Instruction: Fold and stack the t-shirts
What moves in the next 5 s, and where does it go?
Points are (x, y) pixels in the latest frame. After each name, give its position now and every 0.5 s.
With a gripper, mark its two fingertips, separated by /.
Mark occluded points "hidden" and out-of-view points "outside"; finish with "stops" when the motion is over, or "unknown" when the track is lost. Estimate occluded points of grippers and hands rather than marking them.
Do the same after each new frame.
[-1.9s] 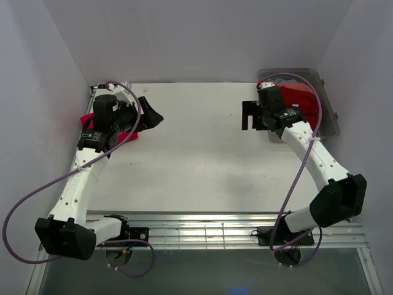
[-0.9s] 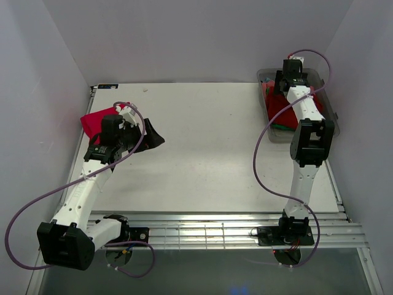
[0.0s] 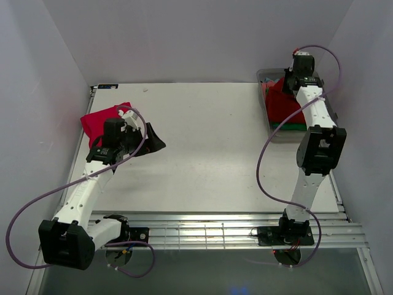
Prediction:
dark red t-shirt: (291, 104) (211, 76) (192, 164) (192, 178) (192, 178) (190, 180) (189, 181) (189, 181) (189, 181) (191, 178) (205, 163)
robot's left gripper: (149, 148)/(165, 145) (145, 145)/(161, 142) (139, 150)/(156, 148) (144, 166)/(160, 159) (143, 171)/(159, 163) (144, 169)/(160, 162) (145, 170)/(161, 162) (146, 174)/(161, 166) (146, 174)/(161, 166) (145, 173)/(161, 166) (145, 170)/(161, 163)
robot's right gripper: (286, 90)/(286, 90) (228, 58)/(228, 58) (248, 161)/(255, 160) (241, 154)/(250, 153) (201, 145)/(208, 142) (190, 160)/(197, 155) (196, 158)/(204, 153) (197, 150)/(205, 144) (198, 158)/(205, 152) (203, 153)/(203, 153) (227, 80)/(228, 80)

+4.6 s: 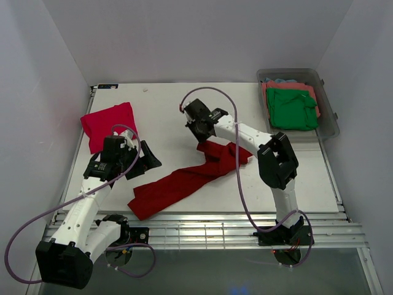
dark red t-shirt: (192, 178) (210, 157) (225, 141) (225, 141) (225, 141) (225, 141) (225, 140) (228, 135) (210, 108) (207, 122) (223, 158)
robot's left gripper: (145, 171)/(161, 164) (145, 170)/(160, 163) (154, 164)/(168, 157) (193, 146)/(211, 146) (196, 139)/(213, 141) (202, 141)/(210, 141) (206, 145)/(211, 145) (197, 125)/(197, 125) (142, 70)/(142, 70) (107, 89)/(107, 89) (119, 101)/(119, 101)
robot's right gripper: (202, 139)/(202, 138) (254, 78)/(254, 78) (261, 133)/(261, 133) (261, 137)/(262, 137) (260, 141)/(261, 141) (261, 143)/(261, 143) (263, 143)/(263, 143) (268, 134)/(269, 134) (287, 75)/(287, 75) (337, 74)/(338, 74) (330, 62)/(330, 62)

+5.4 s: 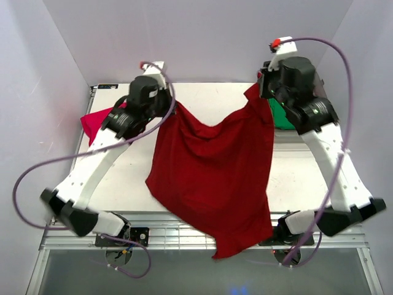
dark red t-shirt: (215, 170) (214, 69) (215, 108) (206, 127) (204, 143) (204, 149) (204, 149) (203, 149) (200, 150) stops
robot's left gripper: (175, 102)/(175, 102) (151, 35)/(151, 35) (160, 124)/(160, 124) (158, 158)/(158, 158) (142, 168)/(150, 166) (140, 138)/(142, 138) (158, 148)/(158, 148) (156, 153)/(156, 153) (149, 148)/(149, 148) (147, 159)/(147, 159) (138, 158)/(149, 155)
robot's right gripper: (261, 79)/(261, 79) (289, 19)/(289, 19) (258, 121)/(259, 121) (253, 150)/(253, 150) (249, 183)/(254, 182) (246, 171)/(257, 170) (235, 170)/(238, 170) (249, 195)/(250, 195) (260, 202)/(262, 202) (242, 183)/(245, 183) (227, 174)/(234, 174)

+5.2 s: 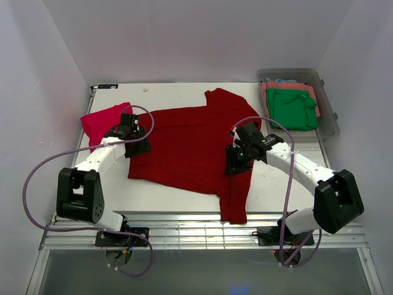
robot's left gripper: (136, 154)/(149, 150) (140, 159)/(145, 157) (143, 161)/(143, 161) (140, 154)/(140, 154) (140, 166)/(142, 166) (141, 169)/(142, 168) (140, 172)/(142, 171) (137, 184)/(139, 184) (131, 168)/(142, 163) (134, 162)/(140, 160) (137, 165)/(137, 165)
robot's right gripper: (225, 174)/(232, 173) (227, 175)/(233, 174) (227, 176)/(234, 176) (227, 180)/(234, 179) (222, 176)/(229, 175) (192, 148)/(192, 148) (174, 156)/(174, 156) stops

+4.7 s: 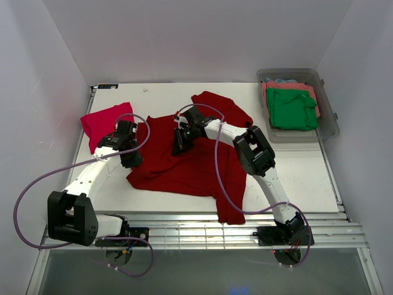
folded crimson-pink t-shirt: (110, 127) (110, 127) (110, 127) (110, 127) (110, 127) (110, 127) (110, 127) (110, 127) (101, 127) stops
robot's left gripper: (135, 165)/(138, 164) (137, 166)/(137, 166) (136, 189)/(136, 189) (135, 191)/(139, 189) (144, 155)/(144, 155) (145, 133)/(145, 133) (133, 127)/(133, 127) (137, 132)/(137, 132) (122, 137)/(122, 137) (123, 137)/(123, 137) (132, 127)/(132, 127)
robot's right gripper: (173, 155)/(173, 155) (173, 155)/(173, 155) (173, 155)/(173, 155) (173, 155)/(173, 155) (191, 135)/(195, 134) (231, 127)/(231, 127) (230, 133)/(230, 133) (229, 136)/(229, 136) (228, 138)/(228, 138) (227, 140)/(227, 140) (231, 122)/(231, 122)

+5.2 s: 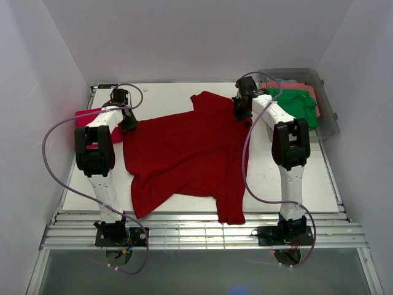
robot's left gripper: (134, 130)/(134, 130) (139, 131)/(139, 131) (141, 124)/(141, 124) (142, 122)/(142, 122) (140, 123)/(145, 121) (138, 122)/(144, 120) (137, 128)/(145, 125) (129, 120)/(137, 117) (124, 117)/(132, 114) (127, 118)/(134, 115) (130, 115)/(130, 115)
robot's right gripper: (236, 121)/(236, 121) (241, 131)/(241, 131) (246, 145)/(246, 145) (241, 109)/(243, 109) (240, 114)/(248, 115) (237, 106)/(246, 108) (230, 110)/(234, 111) (232, 109)/(232, 109) (234, 111)/(234, 111) (234, 113)/(234, 113) (234, 116)/(234, 116)

